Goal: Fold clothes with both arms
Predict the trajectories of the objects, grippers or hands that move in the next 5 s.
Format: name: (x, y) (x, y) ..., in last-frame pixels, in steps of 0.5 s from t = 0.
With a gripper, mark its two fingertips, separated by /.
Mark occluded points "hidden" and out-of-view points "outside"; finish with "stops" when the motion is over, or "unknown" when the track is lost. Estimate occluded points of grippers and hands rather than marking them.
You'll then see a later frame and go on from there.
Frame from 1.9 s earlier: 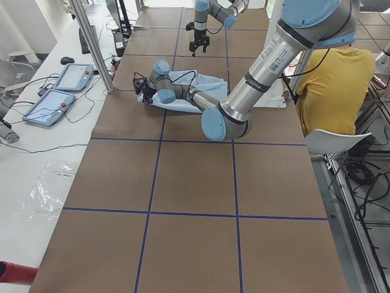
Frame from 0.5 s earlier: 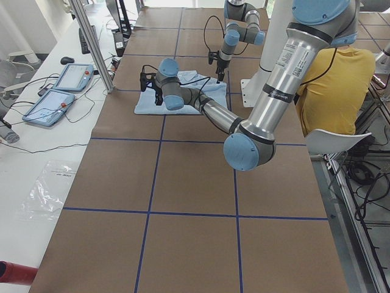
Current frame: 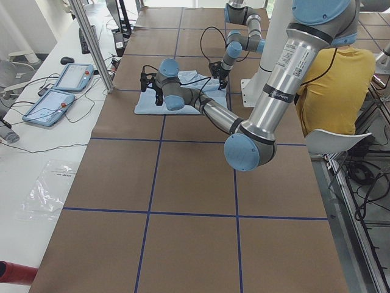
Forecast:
robot's left gripper: (157, 103)/(156, 88) (157, 103)/(156, 87) (158, 100)/(157, 85) (160, 101)/(159, 85) (162, 107)/(162, 90) (162, 107)/(162, 91) (162, 105)/(163, 89) (162, 103)/(162, 87) stops
robot's right gripper: (219, 89)/(215, 79) (213, 81)/(209, 71) (214, 68)/(210, 58) (206, 71)/(203, 62) (199, 81)/(196, 71) (198, 86)/(196, 76) (194, 78)/(191, 68) (194, 66)/(191, 56) (197, 67)/(198, 59) (208, 74)/(214, 67) (217, 80)/(225, 76)

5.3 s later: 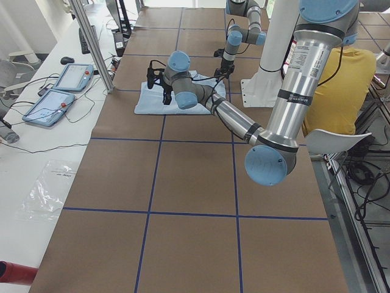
robot's left gripper: (164, 102)/(164, 85) (164, 102)/(164, 85) (164, 102)/(164, 85) (164, 101)/(164, 85) (167, 101)/(165, 85) (193, 96)/(189, 80) (214, 101)/(207, 89) (220, 111)/(213, 101) (227, 112)/(221, 104) (228, 113)/(222, 106) (227, 114)/(222, 109)

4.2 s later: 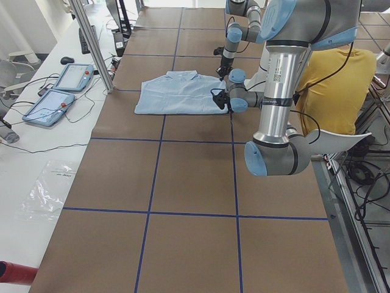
light blue shirt: (182, 95) (182, 94) (182, 94) (182, 94) (189, 92) (187, 92) (184, 92) (180, 93) (177, 93) stops
robot's left gripper: (228, 113)/(222, 106) (228, 114)/(222, 107) (225, 113)/(224, 111) (225, 105)/(225, 105) (232, 89)/(232, 89) (220, 79)/(220, 79) (191, 85)/(191, 85) (166, 93)/(166, 93) (155, 101)/(155, 101) (149, 109)/(146, 102) (147, 110)/(145, 101)
robot's right gripper: (221, 81)/(221, 81) (221, 81)/(221, 81) (221, 81)/(221, 81) (221, 80)/(221, 80) (227, 66)/(227, 66) (215, 57)/(215, 57) (191, 64)/(191, 64) (172, 68)/(172, 68) (164, 73)/(164, 73) (152, 72)/(160, 71) (148, 62)/(158, 60)

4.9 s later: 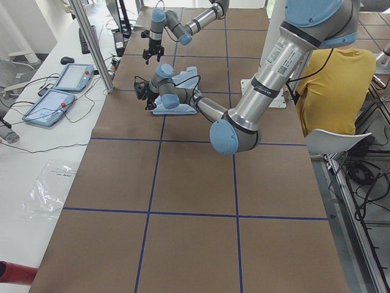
robot's left gripper: (146, 109)/(144, 101) (152, 118)/(153, 109) (151, 140)/(158, 131) (145, 159)/(155, 149) (142, 175)/(156, 160) (153, 198)/(164, 179) (156, 208)/(164, 187) (155, 209)/(163, 188) (163, 208)/(171, 188) (169, 209)/(177, 188) (166, 209)/(178, 190)
robot's right gripper: (147, 64)/(158, 62) (156, 46)/(164, 42) (173, 28)/(177, 23) (190, 11)/(190, 6) (195, 7)/(194, 3) stops

